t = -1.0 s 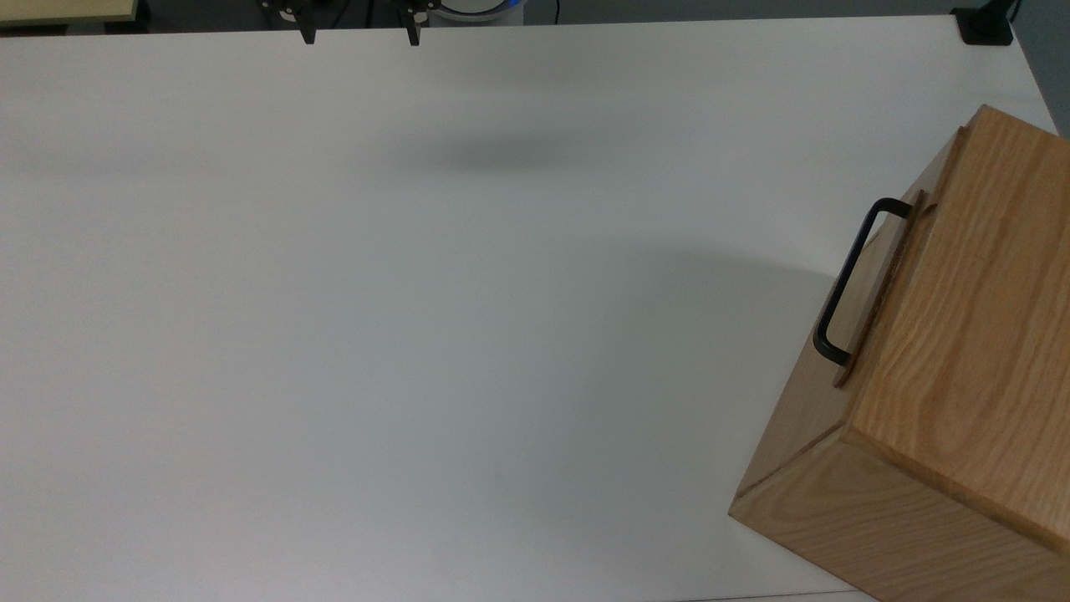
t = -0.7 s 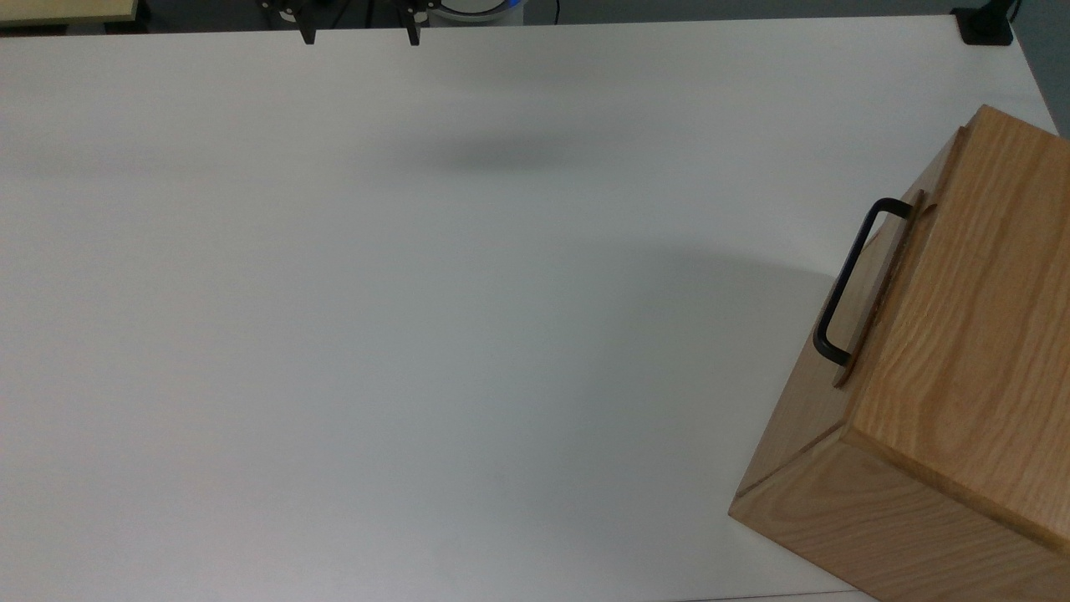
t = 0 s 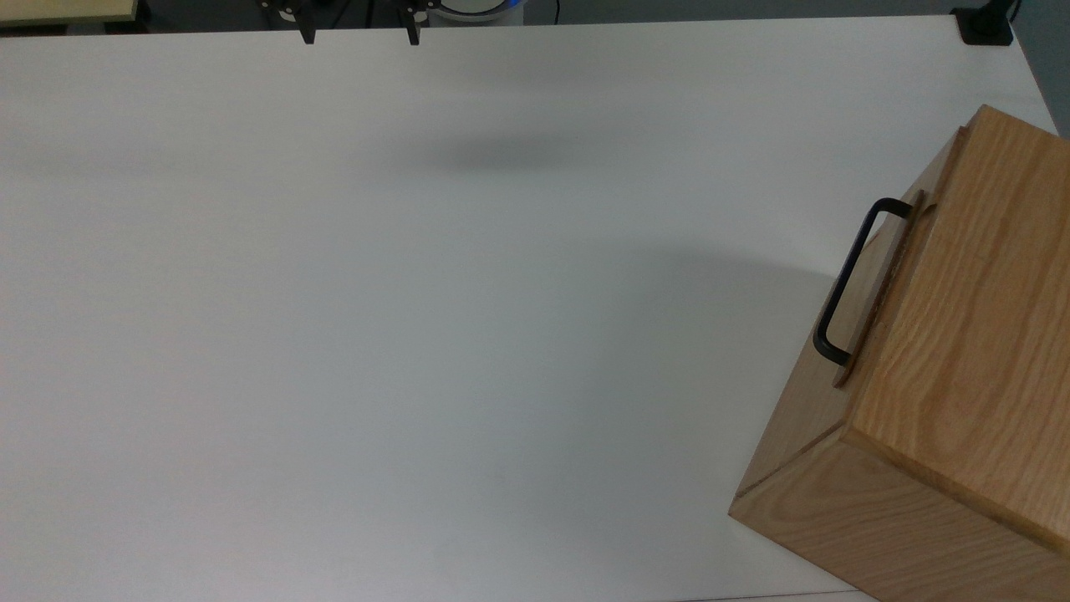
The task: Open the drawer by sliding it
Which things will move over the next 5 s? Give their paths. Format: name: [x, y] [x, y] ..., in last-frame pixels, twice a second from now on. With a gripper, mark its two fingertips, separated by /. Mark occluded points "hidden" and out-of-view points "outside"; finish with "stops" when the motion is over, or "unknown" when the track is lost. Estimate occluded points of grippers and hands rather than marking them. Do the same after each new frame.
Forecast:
wooden drawer with black handle: [1000, 361] [1000, 361] [1000, 361] [1000, 361] [1000, 361] [1000, 361] [1000, 361] [1000, 361] [989, 359] [966, 353] [847, 307]
gripper: [318, 43]/[413, 44] [327, 45]/[421, 44] [415, 42]/[504, 29] [574, 108]/[660, 104] [689, 176]/[782, 178] [756, 224]/[852, 226] [818, 246]/[911, 247] [857, 263]/[911, 264] [856, 264]/[910, 265] [821, 256]/[874, 257] [691, 212]/[739, 212]

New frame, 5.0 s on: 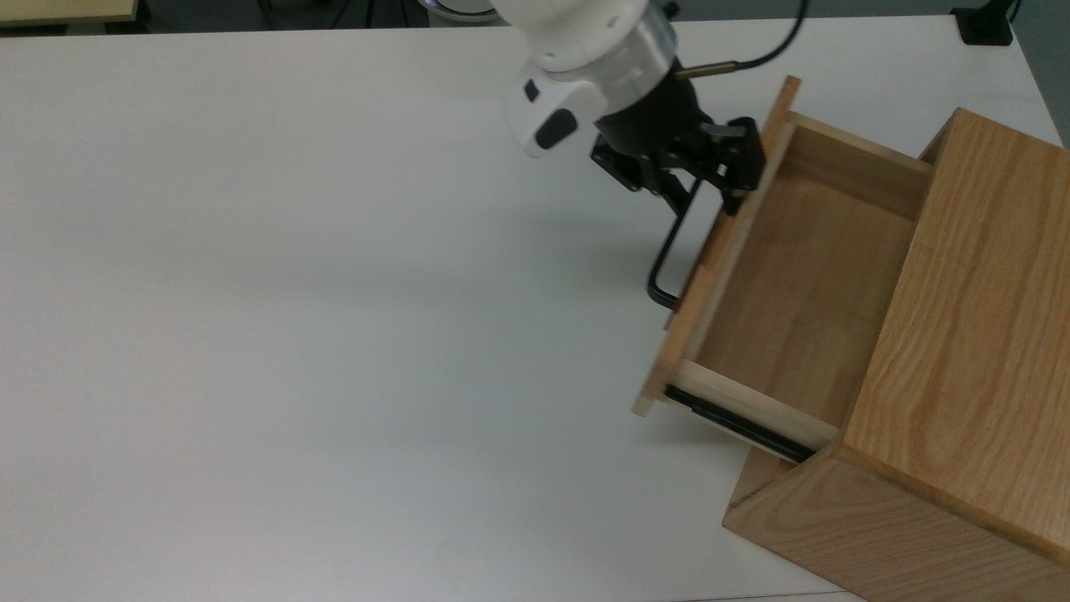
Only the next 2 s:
wooden drawer with black handle: [849, 308] [763, 267] [751, 259] [733, 252] [731, 251]
gripper: [694, 214]/[742, 213] [599, 170]/[643, 170] [558, 158]/[629, 159] [466, 119]/[553, 116] [367, 50]/[462, 43]

